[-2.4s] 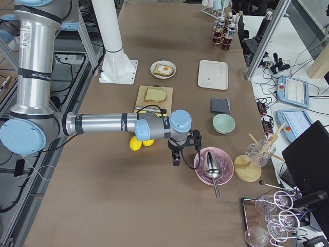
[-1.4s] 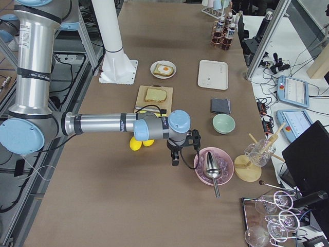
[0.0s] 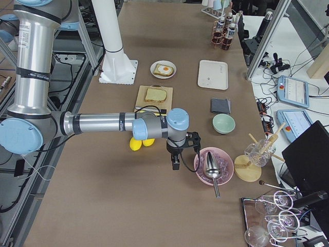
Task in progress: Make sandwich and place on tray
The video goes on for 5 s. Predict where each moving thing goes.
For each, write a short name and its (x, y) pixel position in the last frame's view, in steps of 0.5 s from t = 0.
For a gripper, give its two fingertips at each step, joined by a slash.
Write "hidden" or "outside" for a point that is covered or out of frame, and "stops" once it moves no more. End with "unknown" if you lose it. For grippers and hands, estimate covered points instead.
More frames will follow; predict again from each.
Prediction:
robot's left gripper: outside outside outside outside outside outside outside outside outside outside/(171, 1) (174, 0)/(173, 3)
robot's right gripper: (173, 151)/(175, 167) (173, 150)/(175, 167) (173, 150)/(175, 167) (172, 151)/(174, 167) (169, 151)/(171, 168) (170, 149)/(172, 166) (170, 145)/(173, 161) (175, 128)/(176, 143) (174, 113)/(173, 127) (168, 97)/(166, 110) (163, 89)/(160, 100)

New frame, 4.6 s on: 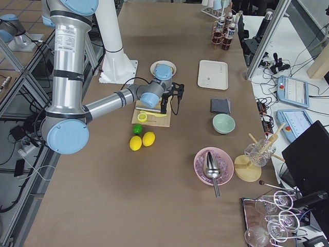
plain bread slice: hidden hidden (156, 95) (156, 95) (156, 95) (156, 95) hidden hidden hidden (163, 68) (164, 68)
robot's right gripper: (168, 96)/(165, 108) (163, 89)/(159, 100) (157, 93)/(154, 103) (156, 94)/(154, 104) (156, 95)/(154, 103) (156, 98)/(155, 99) (160, 92)/(160, 93) (165, 78)/(165, 79) (164, 67)/(164, 67) stops

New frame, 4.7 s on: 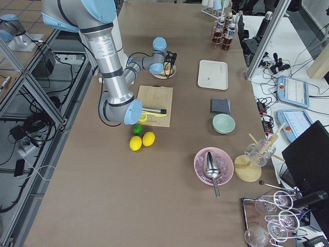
robot's left gripper: outside/(174, 2) outside/(174, 2) outside/(174, 2) outside/(175, 2) outside/(175, 2) outside/(175, 2) (177, 3)/(178, 5) (178, 15)/(178, 18) (172, 33)/(174, 36) (165, 45)/(166, 49) (164, 53)/(164, 57)
robot's right gripper: (163, 66)/(162, 66) (163, 67)/(163, 68) (164, 67)/(163, 68) (163, 69)/(163, 69) (163, 68)/(162, 71) (164, 67)/(162, 72) (167, 65)/(163, 75) (173, 69)/(168, 80) (177, 77)/(174, 88) (178, 85)/(176, 98) (177, 94)/(175, 107)

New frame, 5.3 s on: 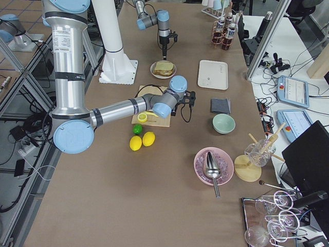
plain bread slice: (164, 67) (164, 67) (164, 67) (164, 67) (164, 67) (168, 66) (176, 64) (185, 62) (194, 64) (203, 66) (213, 69)
white round plate: (163, 69) (163, 69) (163, 69) (163, 69) (163, 69) (167, 69) (175, 67) (183, 65) (192, 66) (202, 69) (212, 72)
toast with fried egg: (163, 70) (163, 70) (163, 70) (163, 70) (163, 70) (167, 69) (176, 68) (184, 66) (193, 67) (203, 70) (213, 72)
robot's left gripper: (165, 55)/(164, 60) (166, 57)/(165, 62) (165, 59)/(165, 63) (165, 60)/(164, 63) (164, 62)/(164, 63) (163, 62)/(163, 62) (169, 59)/(169, 59) (180, 57)/(180, 57) (198, 60)/(198, 60) (208, 63)/(208, 64) (210, 64)/(210, 64)

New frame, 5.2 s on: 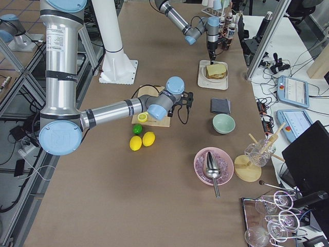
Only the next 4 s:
robot's left gripper: (211, 64)/(211, 64) (212, 63)/(213, 64) (210, 55)/(212, 59) (204, 38)/(205, 42) (200, 14)/(198, 18) outside/(191, 1) outside outside outside
robot's right gripper: (172, 99)/(170, 113) (173, 99)/(171, 113) (174, 99)/(172, 113) (177, 105)/(175, 119) (180, 121)/(180, 136) (180, 141)/(182, 158) (175, 153)/(178, 170) stops

